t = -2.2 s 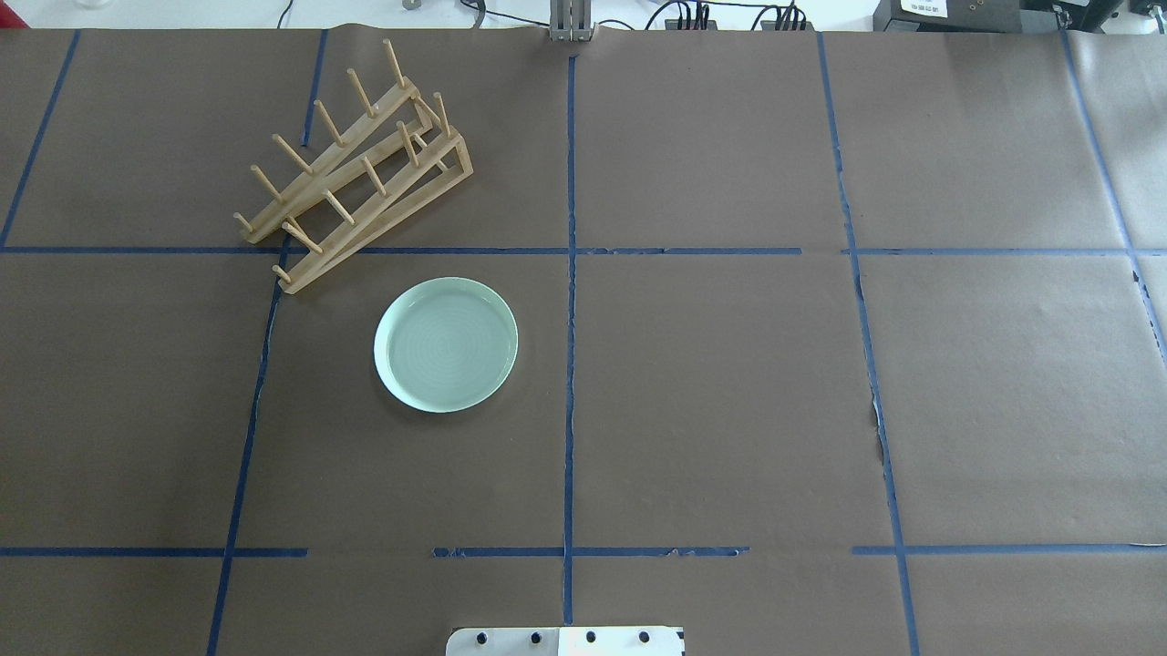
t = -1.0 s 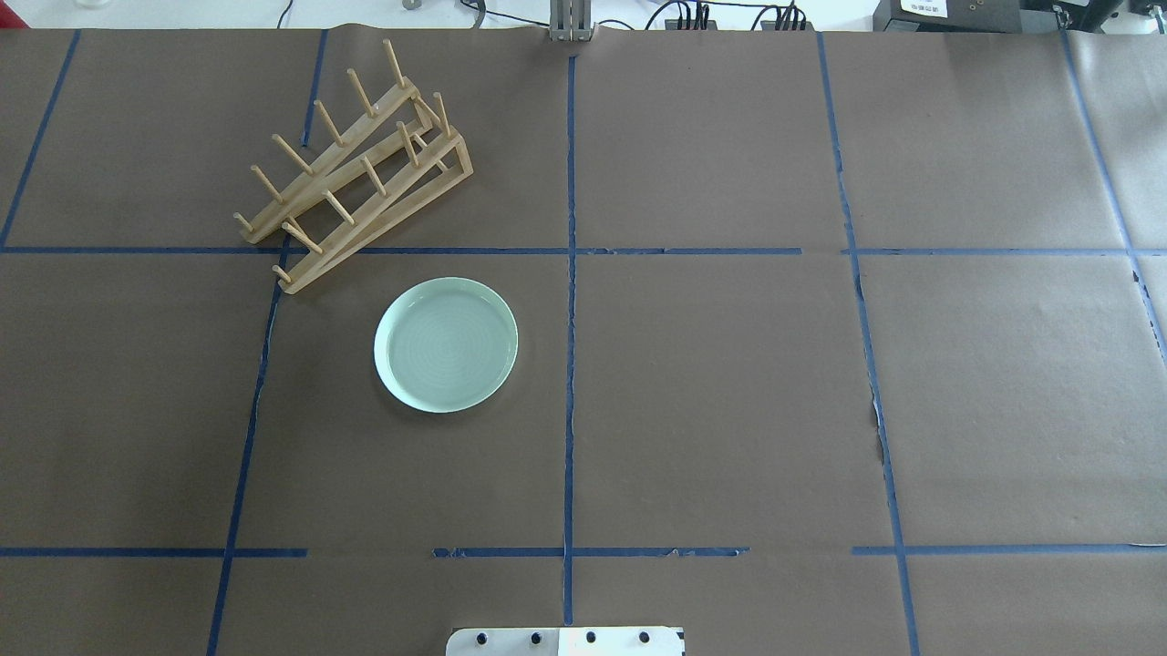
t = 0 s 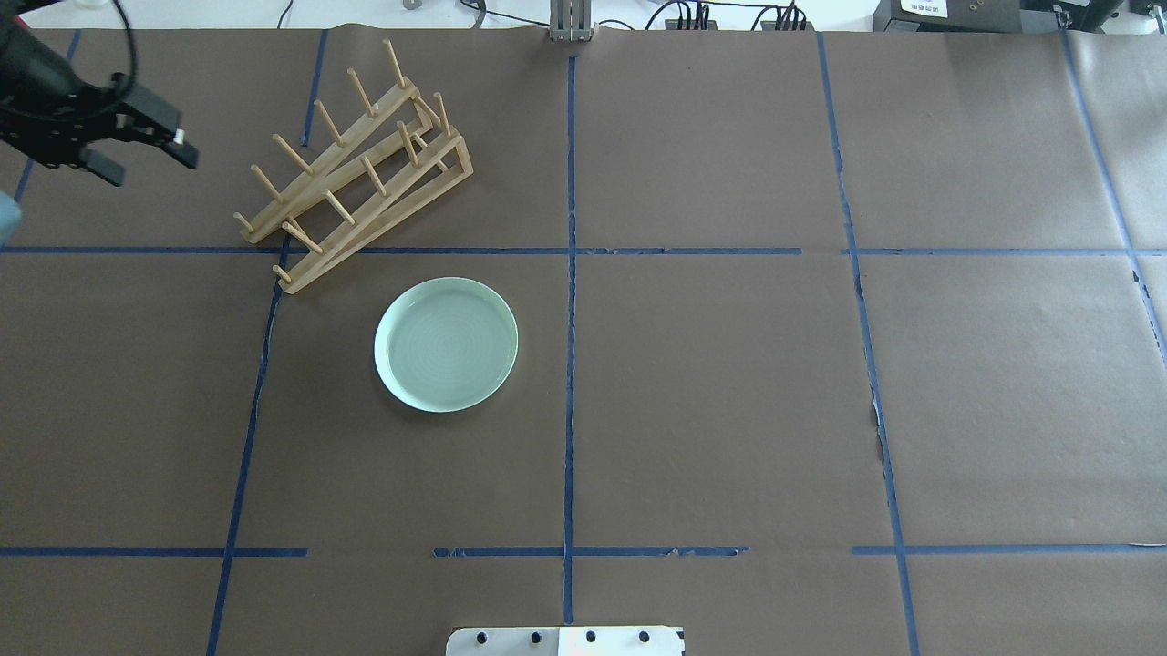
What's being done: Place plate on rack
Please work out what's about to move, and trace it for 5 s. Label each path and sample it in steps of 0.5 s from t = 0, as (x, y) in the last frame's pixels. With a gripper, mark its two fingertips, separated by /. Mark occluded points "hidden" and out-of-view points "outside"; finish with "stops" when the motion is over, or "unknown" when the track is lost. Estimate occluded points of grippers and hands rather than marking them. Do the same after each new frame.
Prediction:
pale green plate: (445, 344) (445, 344) (445, 344) (445, 344) (446, 344) (451, 328) (465, 255) (438, 128) (392, 24) (380, 1) (389, 22)
robot's left gripper: (237, 198)/(310, 183) (401, 318)/(473, 306) (447, 338)/(514, 331) (480, 341)/(542, 338) (496, 359)/(535, 358) (515, 348)/(519, 348) (529, 243)/(531, 242) (488, 54)/(490, 52) outside outside outside

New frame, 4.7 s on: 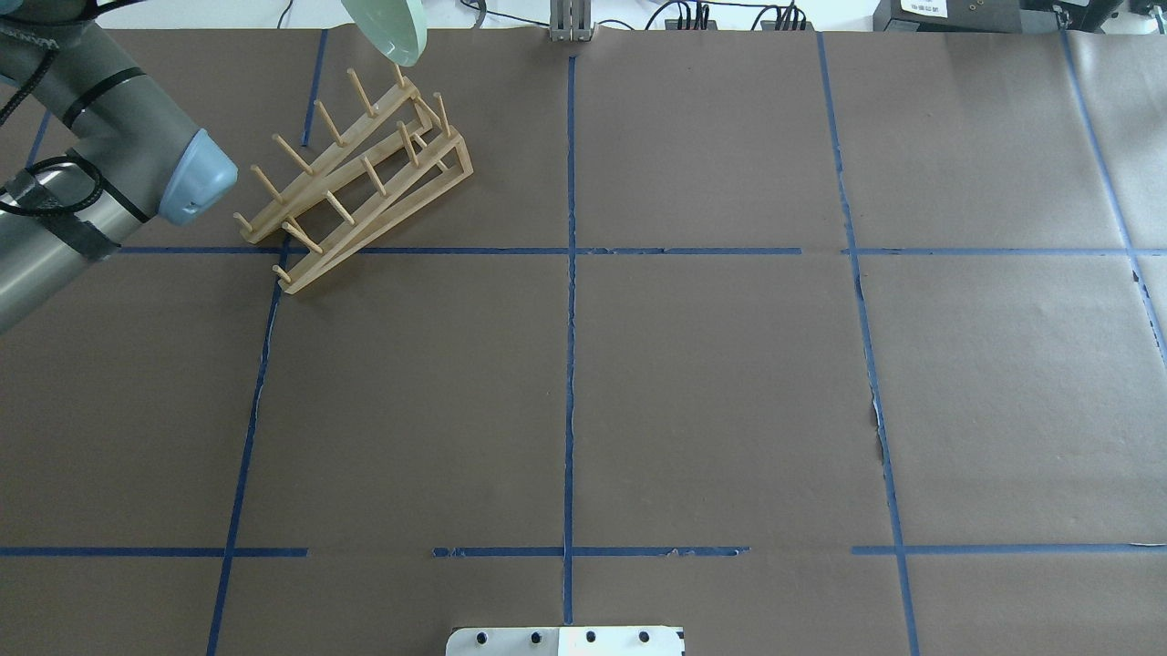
pale green plate: (379, 0) (392, 31) (394, 45) (395, 67) (397, 78) stops
robot's left gripper: outside outside outside (396, 9)/(397, 8) (401, 29)/(402, 28) (406, 40)/(406, 38) (401, 50)/(411, 30) (357, 49)/outside (203, 45)/(261, 17) outside/(48, 114) outside

